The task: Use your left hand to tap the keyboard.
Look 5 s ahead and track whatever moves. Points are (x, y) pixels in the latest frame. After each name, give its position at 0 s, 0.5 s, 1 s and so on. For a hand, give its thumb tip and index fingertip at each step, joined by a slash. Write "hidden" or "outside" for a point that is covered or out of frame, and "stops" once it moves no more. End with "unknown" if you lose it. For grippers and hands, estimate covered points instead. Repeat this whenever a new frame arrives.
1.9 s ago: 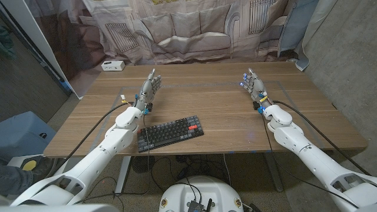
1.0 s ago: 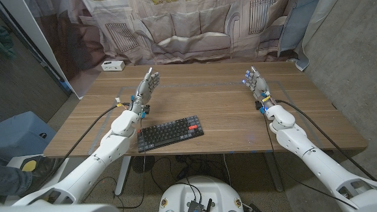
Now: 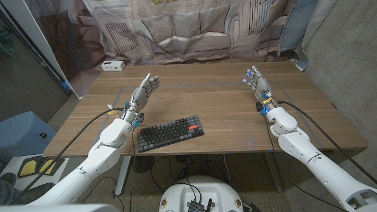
left robot hand: (150, 74)/(158, 77) (149, 78)/(157, 80) (151, 82)/(159, 83) (155, 87)/(161, 86) (158, 91)/(163, 90) (162, 99)/(166, 92) (167, 105)/(169, 94) (176, 111)/(174, 95) (183, 113)/(179, 96) (189, 115)/(184, 100) (195, 116)/(188, 104)
right robot hand: (253, 66)/(248, 71) (253, 66)/(248, 71) (254, 67)/(248, 71) (254, 67)/(249, 71) (255, 67)/(250, 71) (253, 66)/(248, 71) (252, 66)/(247, 71) (253, 67)/(247, 72) (255, 69)/(250, 73) (257, 70)/(252, 74) (259, 71)/(253, 76)

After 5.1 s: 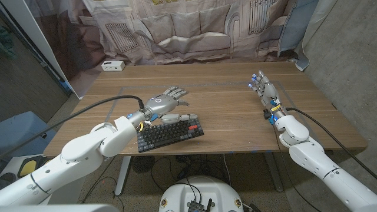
left robot hand: (197, 117)/(189, 105) (199, 119)/(190, 108) (201, 122)/(191, 113) (201, 125)/(191, 117) (203, 128)/(193, 120) (203, 131)/(193, 123) (204, 133)/(194, 125) (204, 135)/(195, 126) stops
right robot hand: (260, 71)/(254, 76) (261, 72)/(255, 76) (262, 73)/(256, 77) (264, 72)/(257, 77) (266, 72)/(259, 76) (267, 72)/(260, 76) (268, 73)/(260, 77) (268, 73)/(261, 77) (269, 74)/(262, 78) stops

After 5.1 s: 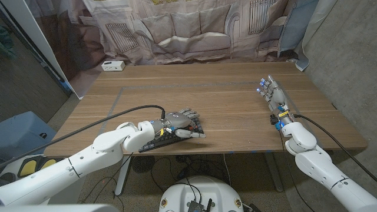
left robot hand: (206, 136)/(196, 128) (204, 135)/(194, 128) (204, 134)/(194, 128) (202, 135)/(193, 128) (200, 133)/(191, 127) (199, 130)/(190, 124) (199, 128)/(192, 118) (198, 124)/(195, 109) (197, 120)/(195, 103) (196, 115)/(192, 99) (195, 110)/(190, 94)

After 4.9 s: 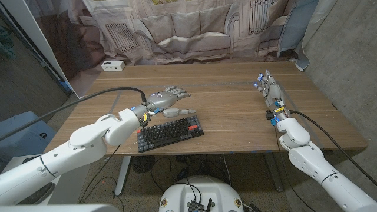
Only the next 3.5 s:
left robot hand: (196, 111)/(190, 95) (193, 103)/(187, 88) (187, 92)/(180, 82) (178, 85)/(172, 77) (170, 76)/(167, 73) (162, 71)/(162, 72) (154, 68)/(157, 72) (147, 65)/(153, 71)

